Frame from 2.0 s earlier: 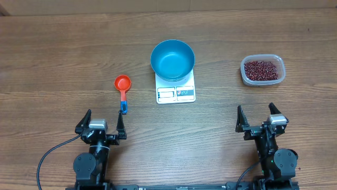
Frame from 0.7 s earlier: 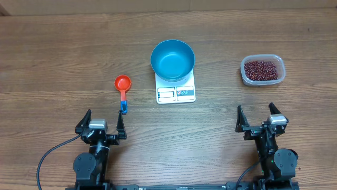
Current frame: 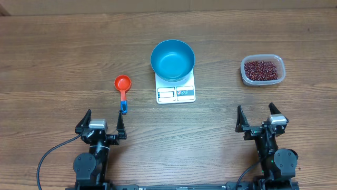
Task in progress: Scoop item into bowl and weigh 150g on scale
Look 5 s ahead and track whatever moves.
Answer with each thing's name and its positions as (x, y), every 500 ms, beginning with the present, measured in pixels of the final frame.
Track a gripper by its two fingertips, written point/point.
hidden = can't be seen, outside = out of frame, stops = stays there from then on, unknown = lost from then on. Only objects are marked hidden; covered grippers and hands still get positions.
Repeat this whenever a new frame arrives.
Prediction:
robot's left gripper: (91, 111)/(120, 112) (91, 111)/(120, 112) (91, 111)/(120, 112) (91, 111)/(120, 112) (91, 111)/(120, 112) (93, 115)/(121, 117) (88, 119)/(118, 120) (87, 112)/(118, 114) (91, 99)/(120, 102) (92, 88)/(120, 90) (95, 85)/(122, 87)

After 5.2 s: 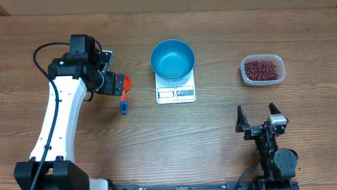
robot's left gripper: (95, 85)/(122, 87) (95, 84)/(122, 87) (97, 85)/(122, 87) (100, 87)/(125, 89) (94, 86)/(118, 87) (94, 84)/(118, 85) (100, 85)/(123, 86) (101, 82)/(124, 83) (101, 80)/(124, 81) (103, 85)/(125, 86) (107, 85)/(121, 86)

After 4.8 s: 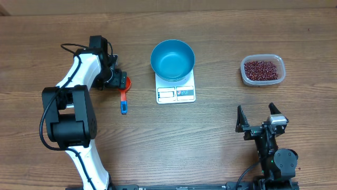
red measuring scoop with blue handle tip: (123, 92) (122, 92) (122, 91) (122, 92) (118, 74) (113, 66) (113, 72) (115, 71) (115, 71) (116, 71) (122, 67)
robot's left gripper: (104, 85)/(124, 86) (110, 85)/(118, 85) (114, 84)/(114, 84) (113, 85)/(113, 85) (108, 67)/(108, 67) (101, 57)/(101, 57) (100, 66)/(100, 66) (100, 67)/(100, 67) (100, 68)/(100, 67) (100, 67)/(100, 67) (105, 68)/(105, 68)

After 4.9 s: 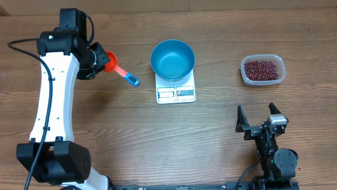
red measuring scoop with blue handle tip: (117, 68) (141, 65) (152, 68) (151, 68) (150, 69) stops
robot's left gripper: (102, 68)/(102, 68) (126, 69)/(126, 69) (135, 71)/(135, 71) (134, 72)/(134, 71) (133, 72)/(133, 72) stops

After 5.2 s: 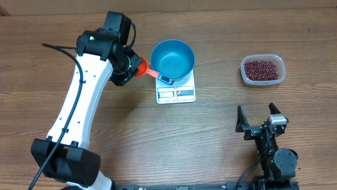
red measuring scoop with blue handle tip: (150, 70) (150, 70) (150, 68) (151, 67) (154, 67) (158, 67) (158, 68) (157, 68) (157, 67) (163, 67) (171, 68)
robot's left gripper: (133, 74)/(133, 74) (133, 74)/(133, 74) (133, 72)/(133, 72) (134, 71)/(134, 71) (141, 73)/(142, 72) (142, 72)/(142, 72) (140, 73)/(140, 73) (140, 73)/(140, 73) (140, 73)/(140, 73) (142, 73)/(142, 73) (150, 74)/(150, 74)
robot's right gripper: (241, 107)/(269, 104) (241, 107)/(269, 104) (241, 107)/(269, 104) (241, 107)/(269, 104) (241, 107)/(269, 104) (241, 107)/(269, 104) (241, 107)/(269, 104) (243, 107)/(268, 103) (240, 97)/(261, 102) (222, 76)/(228, 92) (204, 69)/(206, 83)

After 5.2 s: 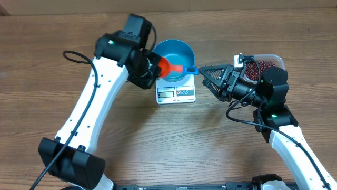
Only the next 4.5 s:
red measuring scoop with blue handle tip: (174, 68) (188, 73) (193, 75) (196, 76) (200, 77) (220, 83) (247, 86) (261, 85) (274, 84) (280, 84)
robot's left gripper: (157, 77)/(157, 76) (172, 80)/(173, 79) (177, 81)/(177, 81) (179, 81)/(179, 81) (167, 91)/(185, 67) (157, 80)/(184, 68) (145, 73)/(175, 67) (159, 71)/(159, 71) (170, 76)/(170, 76) (184, 83)/(185, 83)
robot's right gripper: (201, 70)/(204, 81) (201, 73)/(203, 80) (201, 75)/(202, 79) (202, 78)/(202, 78) (202, 81)/(202, 81) (226, 85)/(226, 85) (256, 86)/(256, 86) (276, 83)/(276, 83) stops

